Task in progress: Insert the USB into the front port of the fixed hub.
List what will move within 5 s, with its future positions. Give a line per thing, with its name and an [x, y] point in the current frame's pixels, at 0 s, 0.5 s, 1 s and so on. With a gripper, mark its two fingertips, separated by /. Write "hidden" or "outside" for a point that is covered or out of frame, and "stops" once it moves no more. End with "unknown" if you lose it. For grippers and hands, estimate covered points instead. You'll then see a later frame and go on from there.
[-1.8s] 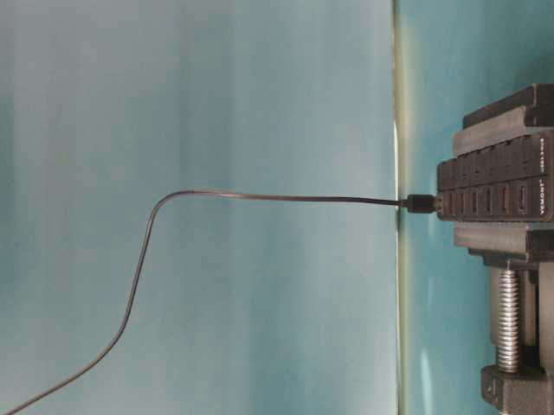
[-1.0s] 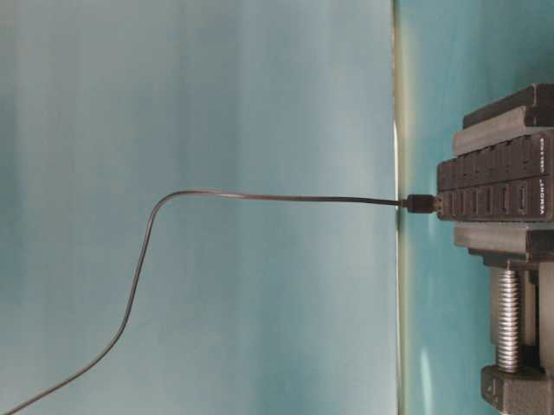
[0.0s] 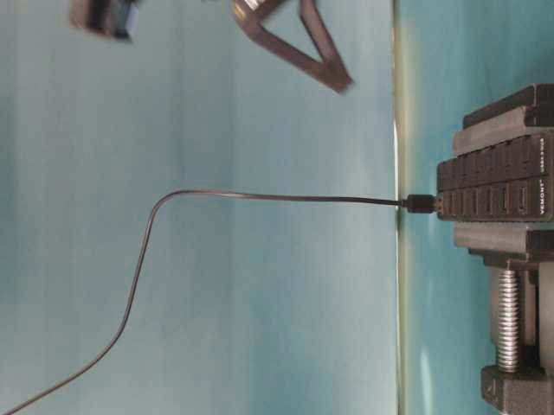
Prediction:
black USB cable plug: [422, 204] [422, 204] [422, 204] [422, 204] [422, 204] [422, 204] [422, 204] [421, 205] [416, 207] [397, 213] [345, 208]
robot's right gripper: [337, 76]/[337, 76] [391, 129]/[391, 129] [399, 171]/[399, 171] [404, 179]/[404, 179] [416, 193]/[408, 189] [427, 204]/[400, 188] [423, 224]/[397, 205] [420, 221]/[403, 209] [402, 220]/[400, 218] [384, 225]/[382, 223] [319, 217]/[318, 215]

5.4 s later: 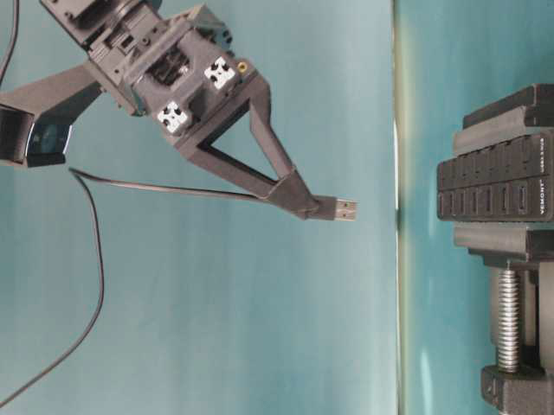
black USB cable plug: [328, 208] [351, 208] [398, 205] [461, 197] [485, 201] [493, 205] [497, 201] [502, 197] [504, 197] stops
robot's right gripper: [300, 216]/[299, 214] [315, 216]/[314, 215] [364, 218]/[362, 217] [434, 213]/[431, 212] [474, 212]/[469, 212] [475, 217]/[471, 216] [486, 197]/[481, 197] [505, 193]/[500, 193] [511, 193]/[505, 193] [522, 196]/[516, 196] [513, 210]/[507, 209]

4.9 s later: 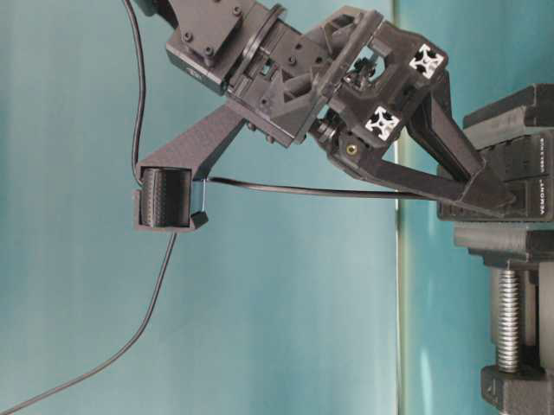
robot's right gripper: [516, 204]/[510, 203] [527, 223]/[491, 216] [482, 209]/[435, 201] [421, 127]/[389, 138] [395, 70]/[370, 96] [381, 19]/[360, 60] [384, 11]/[362, 56] [394, 3]/[369, 49] outside/[403, 37] [447, 6]/[412, 51] [449, 6]/[413, 51]

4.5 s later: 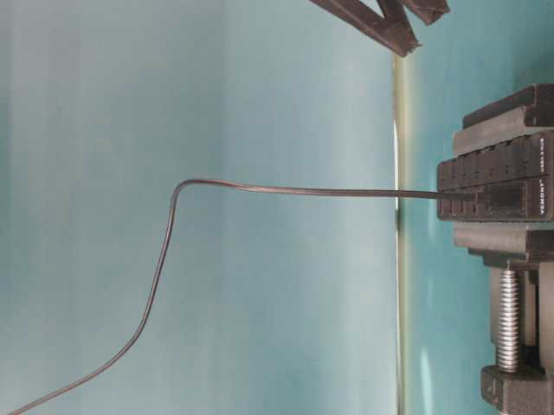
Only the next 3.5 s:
robot's right gripper: [447, 6]/[412, 51] [449, 6]/[413, 51] [466, 2]/[427, 46] [424, 24]/[395, 64] [438, 27]/[406, 66] [488, 24]/[444, 64] [515, 40]/[471, 70] [513, 42]/[471, 72]

